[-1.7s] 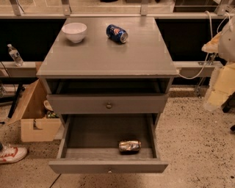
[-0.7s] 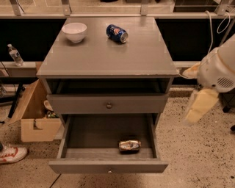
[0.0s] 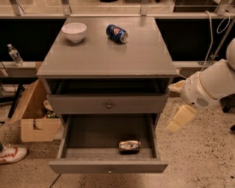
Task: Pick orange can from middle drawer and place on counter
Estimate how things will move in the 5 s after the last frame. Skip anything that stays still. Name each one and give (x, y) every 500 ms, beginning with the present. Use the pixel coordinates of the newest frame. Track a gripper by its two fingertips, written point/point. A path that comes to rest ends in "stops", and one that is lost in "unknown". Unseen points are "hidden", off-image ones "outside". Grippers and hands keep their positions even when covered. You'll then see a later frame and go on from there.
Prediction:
robot gripper: (168, 87)/(167, 132) (166, 92)/(164, 135) (158, 105)/(153, 146) (152, 114)/(148, 152) (148, 119)/(145, 155) (145, 121)/(143, 156) (141, 124)/(140, 158) (139, 122)/(137, 154) (138, 122)/(136, 154) (136, 125)/(135, 155) (133, 131)/(132, 153)

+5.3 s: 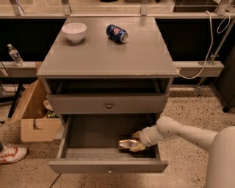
orange can: (129, 144) (133, 144) (141, 140) (143, 139) (146, 137) (149, 127) (155, 109) (156, 97) (155, 87) (152, 75) (148, 61)
robot gripper: (131, 136)/(130, 150) (135, 136)/(134, 150) (142, 132)/(143, 147) (145, 131)/(146, 146) (147, 129)/(149, 145) (151, 118)/(153, 135) (156, 99)/(159, 118) (158, 87)/(158, 106) (157, 78)/(156, 97) (155, 66)/(154, 83) (152, 54)/(149, 68)

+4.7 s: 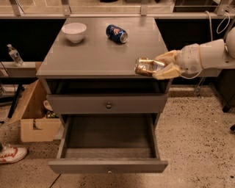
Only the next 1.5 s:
orange can: (151, 68) (147, 58) (145, 52) (144, 49)
robot gripper: (154, 59)/(152, 76) (151, 51)/(147, 65) (150, 47)/(145, 59) (150, 44)/(145, 55)

